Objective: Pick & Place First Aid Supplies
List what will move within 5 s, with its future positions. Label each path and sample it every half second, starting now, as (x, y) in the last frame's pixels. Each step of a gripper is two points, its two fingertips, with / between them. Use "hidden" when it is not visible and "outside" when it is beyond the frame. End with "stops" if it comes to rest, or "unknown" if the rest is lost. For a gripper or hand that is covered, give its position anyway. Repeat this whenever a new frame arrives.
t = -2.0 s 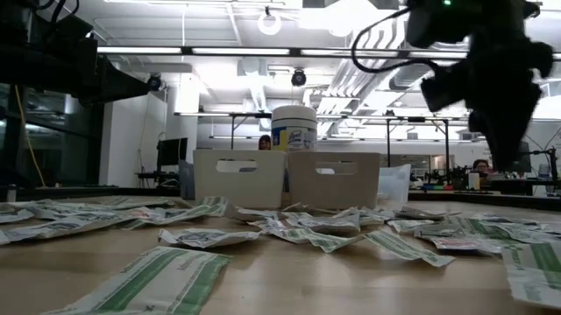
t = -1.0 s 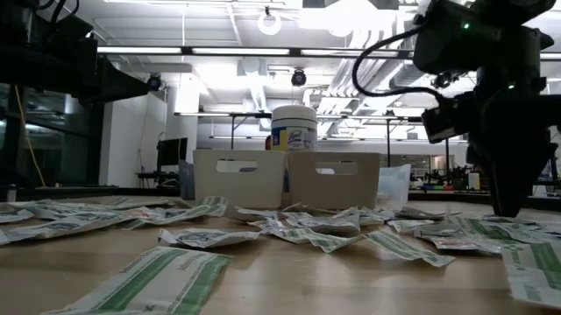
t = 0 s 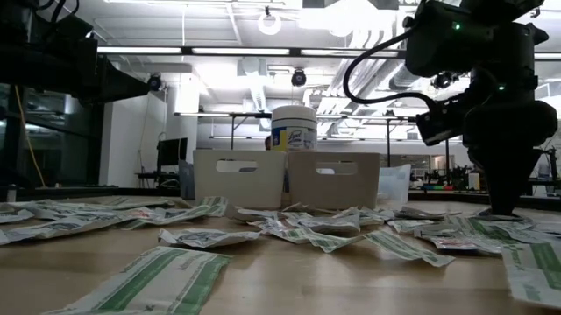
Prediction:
flat white bandage packet: (496, 216) (486, 189) (406, 113) (358, 136) hidden hidden hidden hidden hidden hidden hidden
robot's right gripper: (507, 229)/(506, 228) (487, 187)/(487, 187) (408, 115)/(408, 115) (360, 133)/(360, 133) (340, 153)/(342, 153) (344, 145)/(356, 149) (413, 143)/(427, 149) (426, 169)/(437, 176) (417, 188)/(434, 195) (421, 215)/(447, 220) (441, 232)/(459, 231)

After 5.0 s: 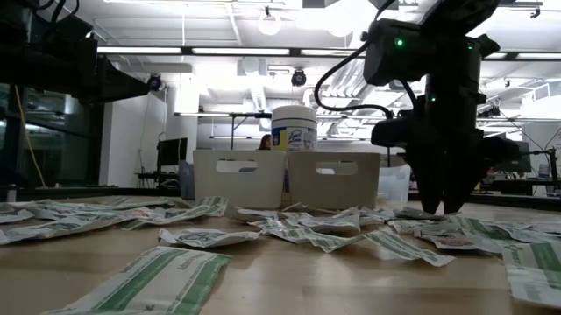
small white sachet: (424, 212) (432, 212) (437, 211) (430, 181) (390, 130) (351, 79) (327, 44) (313, 27) (303, 21) (301, 18) (301, 17)
robot's left gripper: (146, 92)/(148, 89) (146, 92)/(148, 89) (146, 92)/(148, 89) (146, 92)/(148, 89) (146, 92)/(148, 89) (148, 87)/(149, 83) (155, 55)/(152, 45) (201, 27)/(201, 5) (263, 21)/(271, 2) (292, 18)/(303, 0) (296, 18)/(300, 11)
robot's right gripper: (441, 232)/(459, 231) (451, 233)/(460, 232) (455, 229)/(455, 229) (433, 180)/(433, 180) (385, 115)/(385, 115) (351, 78)/(351, 78) (332, 45)/(332, 45) (319, 31)/(319, 31) (314, 23)/(314, 23) (310, 19)/(310, 19) (310, 20)/(310, 20)

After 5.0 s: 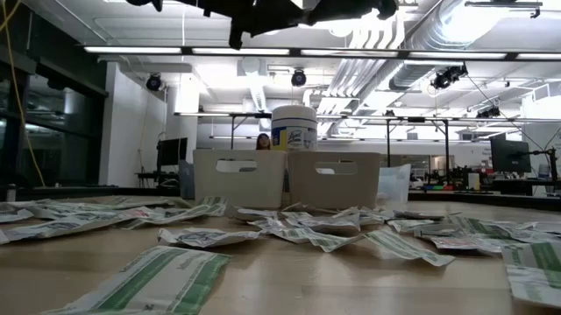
small white sachet: (301, 17) (301, 17) (282, 42) (259, 76) (233, 120) (218, 146) hidden hidden hidden hidden hidden
robot's left gripper: (296, 18)/(300, 11) (298, 18)/(298, 18) (292, 24)/(292, 24) (251, 82)/(251, 82) (226, 118)/(226, 118) (219, 151)/(219, 150) (216, 155)/(220, 149) (196, 131)/(197, 127) (152, 108)/(149, 104) (144, 121)/(140, 119) (130, 157)/(126, 158)
robot's right gripper: (310, 20)/(310, 20) (309, 20)/(309, 20) (320, 12)/(328, 16) (343, 22)/(355, 30) (345, 26)/(357, 33) (348, 29)/(361, 37) (348, 30)/(361, 38) (347, 30)/(359, 38) (345, 30)/(357, 39) stops

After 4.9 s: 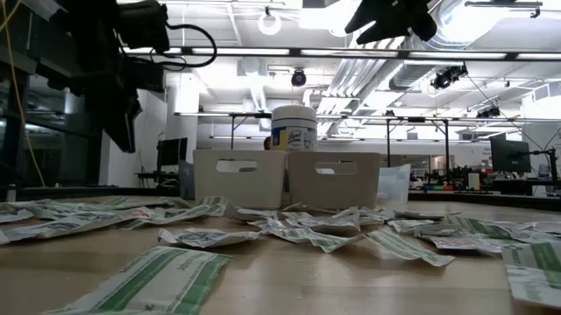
green and white bandage packet: (110, 201) (110, 201) (110, 201) (110, 201) (110, 201) (109, 200) (113, 194) (158, 151) (213, 119) (238, 137) (249, 146)
robot's left gripper: (133, 152)/(129, 151) (133, 177)/(127, 180) (146, 186)/(139, 189) (134, 188)/(125, 192) (129, 198)/(123, 201) (117, 210)/(115, 211) (117, 207)/(117, 207) (174, 142)/(173, 142) (228, 101)/(228, 101) (251, 135)/(251, 135) (253, 140)/(253, 140)

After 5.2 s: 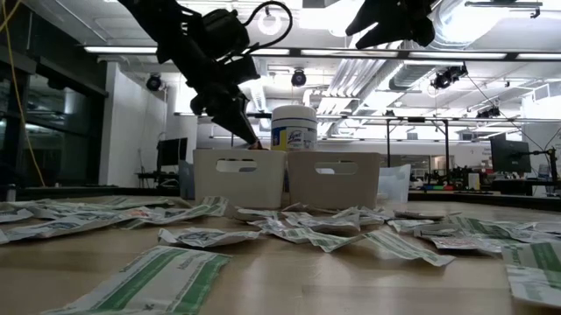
robot's left gripper: (254, 139)/(254, 140) (255, 139)/(252, 141) (233, 126)/(229, 126) (165, 90)/(158, 88) (102, 73)/(94, 70) (67, 79)/(58, 76) outside outside outside outside outside
robot's right gripper: (347, 35)/(356, 47) (347, 36)/(357, 48) (354, 46)/(365, 59) (357, 47)/(365, 60) (360, 45)/(365, 59) (361, 43)/(366, 58) (363, 42)/(366, 57) (361, 40)/(365, 56) (359, 37)/(363, 53) stops

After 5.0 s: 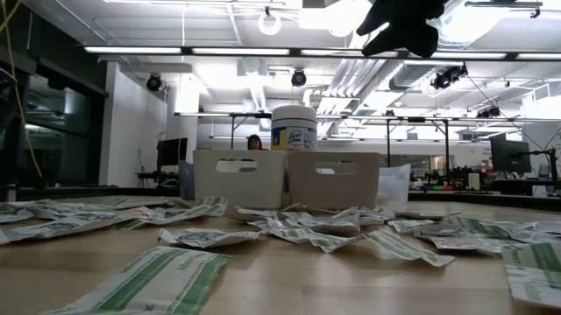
green and white bandage packet: hidden hidden hidden (60, 123) (174, 108) (207, 127) (232, 139) (234, 161) (231, 172) hidden hidden
robot's left gripper: outside outside outside (74, 119)/(74, 119) (183, 105)/(183, 105) (216, 120)/(216, 120) (239, 132)/(239, 132) (241, 162)/(241, 162) (241, 171)/(241, 171) (243, 172)/(240, 171) (255, 139)/(251, 138)
robot's right gripper: (358, 36)/(363, 54) (361, 33)/(365, 52) (365, 31)/(367, 52) (364, 32)/(366, 52) (362, 33)/(366, 53) (357, 37)/(365, 56) (353, 41)/(364, 58) (353, 42)/(364, 58) (353, 43)/(365, 59) (356, 43)/(366, 60) (393, 63)/(402, 79)

